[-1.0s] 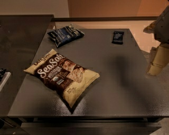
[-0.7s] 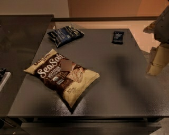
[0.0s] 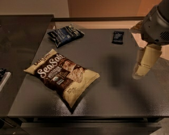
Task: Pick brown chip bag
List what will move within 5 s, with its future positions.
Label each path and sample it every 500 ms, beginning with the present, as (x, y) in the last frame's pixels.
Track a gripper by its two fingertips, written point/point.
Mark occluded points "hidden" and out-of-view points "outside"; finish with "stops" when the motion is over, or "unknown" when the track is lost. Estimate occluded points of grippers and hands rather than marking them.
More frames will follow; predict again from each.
brown chip bag: (63, 76) (63, 76) (63, 76) (63, 76) (63, 76) (63, 76) (63, 76) (63, 76) (62, 76) (60, 73) (59, 69)
robot gripper: (136, 78)/(130, 31) (121, 82)/(115, 34) (108, 86)/(100, 40) (101, 88)/(92, 43) (94, 90)/(85, 47) (91, 91)/(82, 50) (87, 93)/(80, 53) (84, 94)/(77, 57) (82, 94)/(75, 61) (78, 87)/(74, 66) (76, 79)/(74, 68)

